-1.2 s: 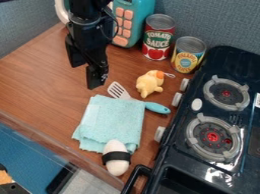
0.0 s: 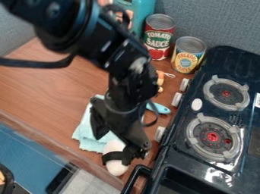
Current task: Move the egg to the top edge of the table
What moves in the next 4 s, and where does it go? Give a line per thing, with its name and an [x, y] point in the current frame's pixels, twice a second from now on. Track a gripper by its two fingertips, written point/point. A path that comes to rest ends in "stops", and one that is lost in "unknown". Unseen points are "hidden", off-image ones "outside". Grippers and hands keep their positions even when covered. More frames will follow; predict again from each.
white egg with black band: [116, 158] [113, 156] [111, 155] [103, 146] [82, 95] [80, 66] [93, 59] [105, 54] [108, 56]
black robot gripper: [100, 136]/[126, 163] [95, 147]/[121, 171] [96, 155]/[117, 175] [91, 146]/[109, 165] [70, 96]/[88, 111] [69, 69]/[87, 80] [82, 61]/[100, 71] [93, 55]/[112, 65] [94, 55]/[115, 66]

